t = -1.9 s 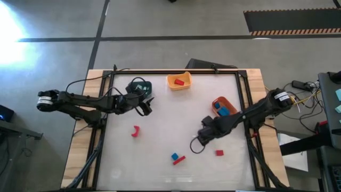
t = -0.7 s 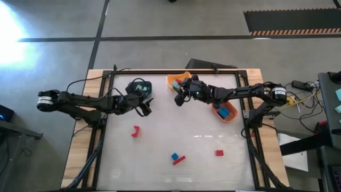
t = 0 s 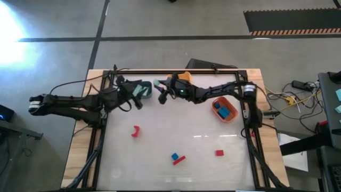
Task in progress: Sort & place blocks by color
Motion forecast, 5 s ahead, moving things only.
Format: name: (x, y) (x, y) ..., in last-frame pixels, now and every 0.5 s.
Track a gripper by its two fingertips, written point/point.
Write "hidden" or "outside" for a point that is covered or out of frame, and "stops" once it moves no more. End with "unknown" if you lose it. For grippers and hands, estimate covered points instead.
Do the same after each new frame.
mint green block: (156, 83) (145, 84) (146, 86) stops
red arch block: (136, 131) (136, 131) (136, 131) (136, 131) (136, 131) (136, 131) (136, 131) hidden hidden hidden (157, 126)
robot's left gripper: (142, 81)/(147, 87) (139, 81)/(144, 88) (140, 82)/(145, 89) (147, 97)/(151, 103) (135, 116)/(141, 119) (134, 123)/(140, 127) (133, 130)/(139, 134) (131, 133)/(137, 137) (135, 135)/(141, 138) (139, 133)/(141, 135) (159, 127)/(160, 129)
robot's right gripper: (155, 84)/(157, 81) (145, 84)/(148, 81) (147, 85)/(150, 80) (162, 94)/(165, 88) (173, 101)/(175, 95) (179, 100)/(181, 95) (179, 101)/(181, 95) (179, 101)/(181, 95) (179, 101)/(181, 95) (179, 102)/(181, 96) (179, 107)/(181, 102)

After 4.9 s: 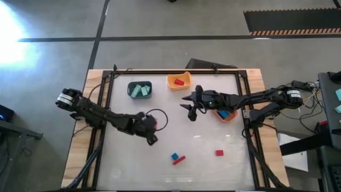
red arch block: (155, 126) (169, 124) (172, 124) (172, 124) (172, 125) (175, 122) (177, 103) (181, 86) (184, 82) stops
robot's left gripper: (154, 127)/(155, 129) (169, 126)/(169, 129) (172, 126)/(172, 128) (172, 126)/(172, 129) (172, 126)/(172, 129) (171, 123)/(171, 129) (161, 116)/(161, 124) (152, 109)/(154, 118) stops
robot's right gripper: (180, 104)/(182, 99) (181, 119)/(179, 113) (173, 126)/(171, 117) (170, 125)/(167, 117) (170, 125)/(169, 121) (171, 124)/(170, 121) (177, 106)/(178, 102) (175, 73)/(177, 70) (175, 76)/(178, 72) (178, 78)/(182, 74) (176, 124)/(177, 118)

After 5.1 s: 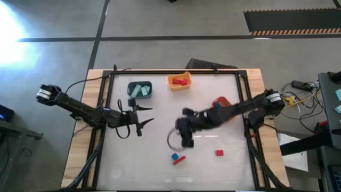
robot's right gripper: (177, 132)/(178, 127) (176, 147)/(175, 138) (175, 154)/(174, 146) (173, 160)/(171, 152) (173, 158)/(170, 151) (171, 155)/(170, 147) (173, 155)/(172, 147) (171, 154)/(171, 150) (172, 149)/(171, 145) (197, 113)/(199, 110) (217, 104)/(220, 102)

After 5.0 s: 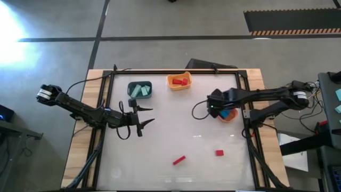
robot's left gripper: (153, 110)/(155, 118) (153, 110)/(155, 118) (159, 123)/(161, 131) (165, 135)/(167, 142) (169, 147)/(171, 155) stops
robot's right gripper: (217, 104)/(220, 102) (218, 103)/(222, 100) (217, 103)/(222, 99) (210, 100)/(214, 96) (204, 99)/(208, 94) (204, 98)/(207, 94) (203, 98)/(207, 94) (198, 107)/(200, 101) (190, 134)/(190, 127) (187, 156)/(185, 149) (182, 168)/(178, 158)

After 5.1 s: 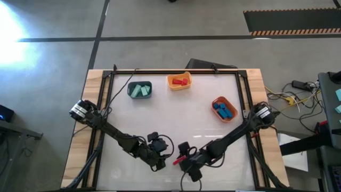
long red block: (179, 160) (179, 160) (179, 156) (178, 147) (176, 137) (175, 134) (174, 131) (174, 114) (169, 86) (172, 84) (175, 83)
robot's left gripper: (168, 147)/(170, 154) (168, 147)/(170, 154) (169, 146)/(169, 154) (168, 140)/(167, 149) (173, 133)/(174, 142) (174, 129)/(175, 139) (175, 129)/(175, 131) (176, 113)/(177, 114) (173, 84)/(174, 85) (176, 74)/(177, 75) (174, 73)/(179, 78)
robot's right gripper: (181, 169)/(177, 160) (178, 163)/(176, 155) (178, 158)/(177, 157) (176, 148)/(176, 147) (174, 137)/(174, 136) (172, 132)/(172, 131) (172, 131)/(172, 129) (179, 126)/(179, 118) (194, 116)/(196, 108) stops

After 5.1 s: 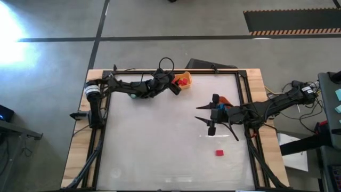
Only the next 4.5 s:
red cube: (220, 153) (220, 153) (220, 153) (220, 153) hidden hidden hidden (185, 115) (180, 79) (180, 80)
robot's left gripper: (175, 74)/(179, 79) (175, 89)/(179, 95) (161, 117)/(163, 124) (161, 122)/(162, 130) (161, 122)/(162, 130) (161, 122)/(162, 130) (160, 120)/(162, 128) stops
robot's right gripper: (195, 116)/(196, 109) (195, 117)/(196, 109) (194, 122)/(195, 115) (224, 152)/(228, 148) (223, 157)/(224, 151) (222, 157)/(222, 150) (216, 152)/(216, 148) (186, 119)/(186, 115) (178, 83)/(180, 80) (177, 80)/(181, 75)

